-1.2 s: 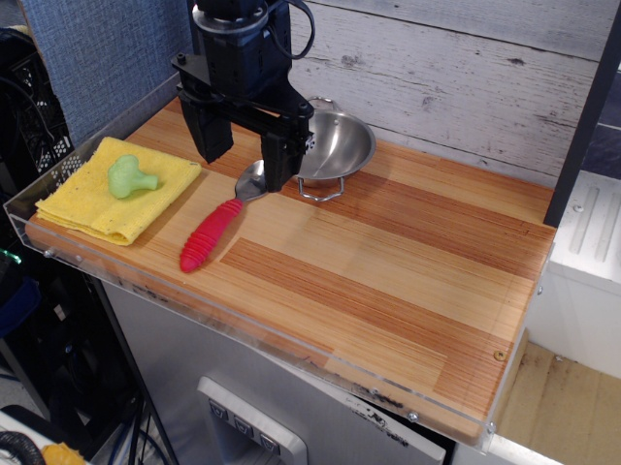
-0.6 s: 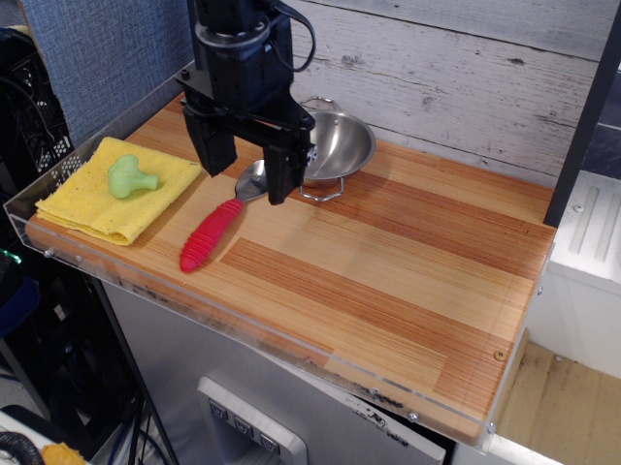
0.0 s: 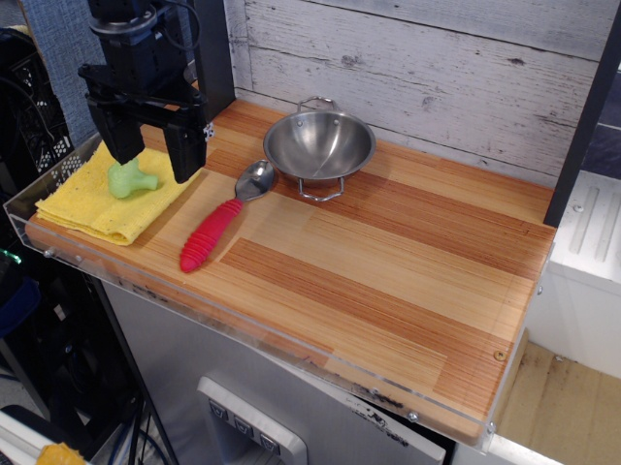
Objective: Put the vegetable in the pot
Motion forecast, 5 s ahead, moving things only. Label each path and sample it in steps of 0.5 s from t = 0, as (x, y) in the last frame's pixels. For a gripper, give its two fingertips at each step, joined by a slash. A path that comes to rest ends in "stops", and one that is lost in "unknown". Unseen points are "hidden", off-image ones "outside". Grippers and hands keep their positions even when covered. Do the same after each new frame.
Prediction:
green toy broccoli: (130, 177) (130, 177) (130, 177) (131, 178) (136, 181) (125, 166) (210, 143) (279, 121) (309, 121) (320, 149) (320, 152)
black robot gripper: (127, 159)/(186, 178) (97, 159)/(153, 177) (101, 159)/(154, 177) (110, 175)/(162, 191) (117, 182)/(165, 197) (107, 168)/(154, 183) (193, 145)/(238, 160) (262, 124)/(306, 138) (278, 112)/(326, 124) (262, 112)/(317, 126) (247, 107)/(304, 123)

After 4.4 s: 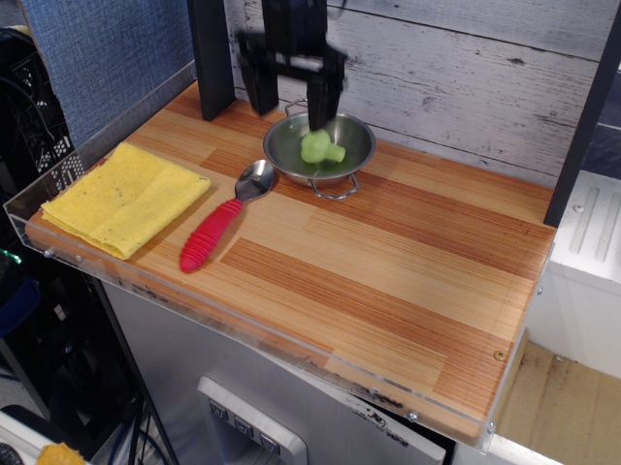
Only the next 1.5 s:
black robot gripper: (265, 112)/(319, 127) (250, 108)/(306, 124) (235, 104)/(293, 120) (219, 100)/(280, 117)

